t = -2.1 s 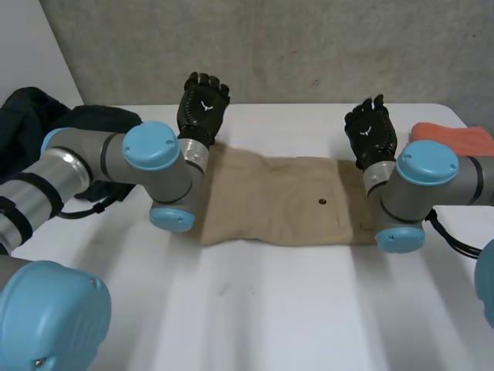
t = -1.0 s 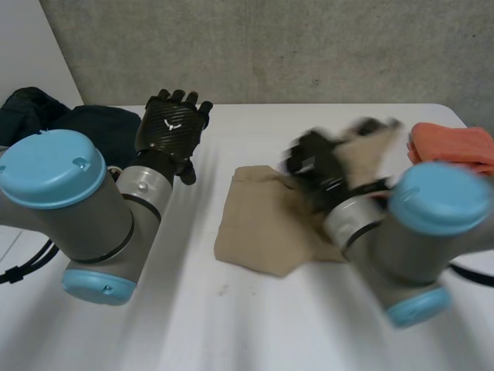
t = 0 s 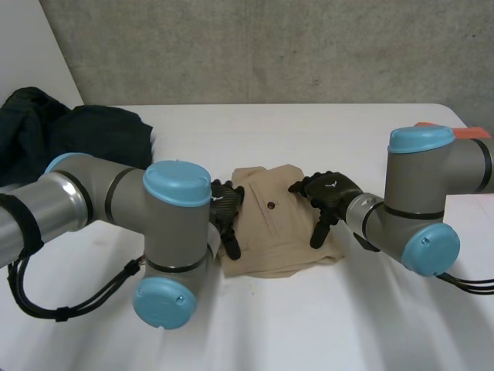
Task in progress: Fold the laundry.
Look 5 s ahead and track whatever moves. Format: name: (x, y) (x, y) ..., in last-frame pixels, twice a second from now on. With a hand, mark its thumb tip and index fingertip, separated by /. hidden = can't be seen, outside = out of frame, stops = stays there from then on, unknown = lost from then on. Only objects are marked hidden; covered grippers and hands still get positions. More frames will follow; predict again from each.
khaki shorts: (272, 223) (272, 223) (314, 189) (384, 132) (444, 97) (457, 137) stops
dark navy shorts: (68, 143) (68, 143) (68, 143) (68, 143) (68, 143) (68, 143) (76, 144) (96, 145) (116, 146) (205, 227) (205, 227)
left robot hand: (235, 256)/(240, 189) (256, 201)/(294, 124) (271, 168)/(324, 81) (266, 144)/(316, 51) (266, 131)/(315, 34) (282, 162)/(335, 70) (276, 170)/(326, 86) (244, 148)/(279, 86) (212, 125)/(232, 86) (287, 202)/(320, 128) (140, 206)/(163, 147)
right robot hand: (316, 244)/(292, 189) (316, 254)/(284, 191) (346, 230)/(318, 173) (413, 153)/(398, 111) (472, 106)/(467, 74) (489, 161)/(486, 116) outside outside (379, 222)/(343, 158) (387, 216)/(360, 146) (350, 257)/(319, 179)

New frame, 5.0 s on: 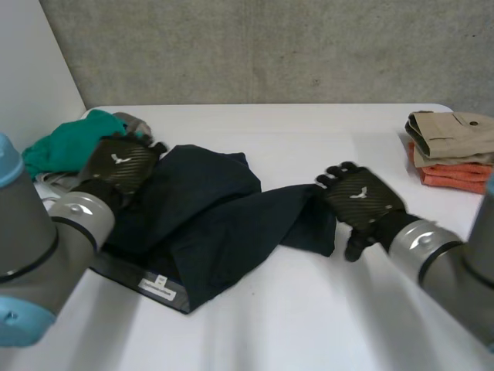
dark navy shorts: (205, 227) (213, 218) (263, 189) (286, 216) (259, 201) (232, 187) (222, 196) (224, 203) (256, 194) (276, 208) (274, 232)
left robot hand: (140, 206)/(163, 147) (132, 208)/(144, 178) (204, 219)/(220, 166) (239, 243)/(261, 158) (194, 182)/(213, 116) (149, 120)/(165, 75) (136, 115)/(150, 81) (143, 133)/(157, 98) (146, 147)/(160, 114) (154, 202)/(168, 172) (159, 267)/(173, 239)
right robot hand: (350, 257)/(319, 179) (303, 190)/(286, 160) (305, 102)/(287, 64) (351, 110)/(328, 40) (380, 95)/(355, 30) (409, 79)/(381, 20) (384, 160)/(360, 95) (328, 218)/(314, 169) (366, 158)/(351, 130) (394, 165)/(379, 141) (387, 220)/(377, 197)

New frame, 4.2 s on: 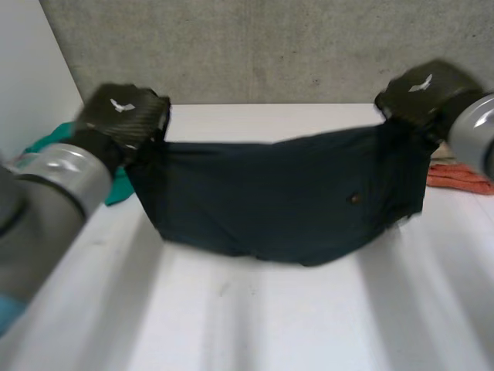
dark navy shorts: (278, 193) (275, 218) (273, 242) (270, 267) (269, 262) (267, 258) (265, 255) (264, 254) (267, 247) (259, 155) (285, 85)
left robot hand: (151, 162)/(165, 131) (156, 228)/(170, 198) (161, 293)/(174, 265) (166, 359)/(179, 332) (175, 292)/(188, 266) (184, 225)/(197, 200) (189, 193)/(200, 167) (166, 240)/(185, 189) (162, 294)/(184, 246) (108, 162)/(134, 124) outside
right robot hand: (398, 131)/(380, 107) (391, 187)/(378, 163) (385, 242)/(376, 220) (378, 298)/(374, 277) (373, 285)/(367, 264) (368, 272)/(360, 251) (364, 262)/(354, 241) (365, 248)/(353, 226) (372, 232)/(358, 207) (455, 85)/(434, 53) outside

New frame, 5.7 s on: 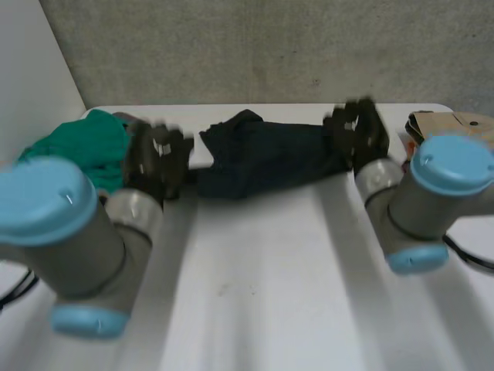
dark navy shorts: (264, 157) (261, 245) (261, 274) (260, 271) (256, 269) (255, 266) (255, 264) (273, 264) (281, 237) (292, 219) (308, 231)
left robot hand: (174, 193)/(189, 155) (161, 322)/(176, 296) (169, 293)/(194, 229) (179, 211)/(199, 171) (166, 205)/(175, 170) (163, 237)/(177, 193) (168, 319)/(182, 283) (187, 339)/(200, 311) (206, 260)/(218, 218) (216, 198)/(230, 141) (199, 201)/(220, 125)
right robot hand: (342, 158)/(326, 128) (366, 279)/(355, 256) (375, 304)/(365, 283) (367, 288)/(357, 267) (365, 276)/(354, 255) (370, 273)/(357, 250) (381, 278)/(367, 254) (404, 291)/(394, 261) (391, 272)/(380, 228) (383, 242)/(372, 192) (367, 193)/(351, 159)

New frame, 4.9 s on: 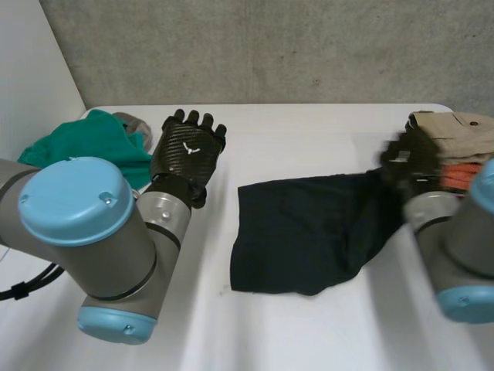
khaki shorts: (457, 138) (457, 138) (457, 138) (457, 138) (457, 138) (457, 139) (455, 145) (453, 150) stops
dark navy shorts: (313, 230) (289, 233) (288, 235) (286, 241) (282, 239) (293, 229) (367, 185) (441, 140) (456, 131) stops
left robot hand: (199, 204)/(222, 129) (197, 189)/(215, 107) (268, 200)/(287, 142) (246, 256)/(256, 195) (268, 240)/(303, 171) (286, 225)/(341, 148) (285, 213)/(339, 133) (284, 201)/(338, 117) (230, 189)/(271, 119) (162, 178)/(188, 125) (99, 166)/(108, 132)
right robot hand: (392, 185)/(382, 158) (266, 224)/(225, 161) (347, 214)/(334, 147) (328, 256)/(316, 197) (316, 266)/(301, 205) (322, 265)/(305, 205) (398, 215)/(385, 170) (473, 166)/(464, 135) (454, 180)/(437, 140) (412, 209)/(384, 155) (372, 239)/(333, 171)

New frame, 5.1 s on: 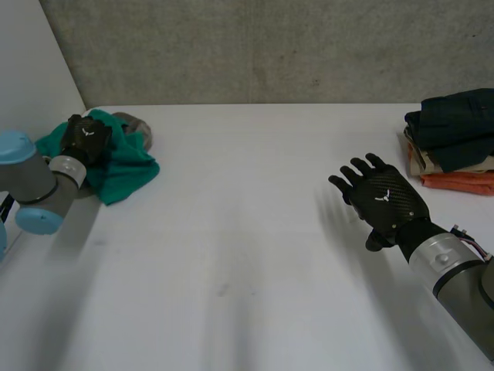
green towel: (93, 156) (178, 146) (256, 217) (257, 217) (260, 214) (276, 197) (257, 195) (240, 185) (266, 177) (267, 208) (261, 232)
left robot hand: (101, 160)/(110, 134) (186, 120)/(202, 81) (246, 209)/(270, 149) (158, 223)/(182, 173) (156, 226)/(178, 195) (163, 202)/(179, 176) (172, 185)/(187, 157) (180, 146)/(193, 114) (161, 145)/(175, 112) (171, 191)/(184, 161) (183, 226)/(194, 199)
right robot hand: (370, 246)/(332, 179) (392, 217)/(363, 146) (383, 229)/(357, 156) (352, 265)/(324, 199) (342, 236)/(321, 189) (338, 154)/(321, 118) (328, 158)/(313, 92) (288, 215)/(281, 178) (358, 143)/(347, 111) (376, 172)/(363, 121) (371, 230)/(361, 175)

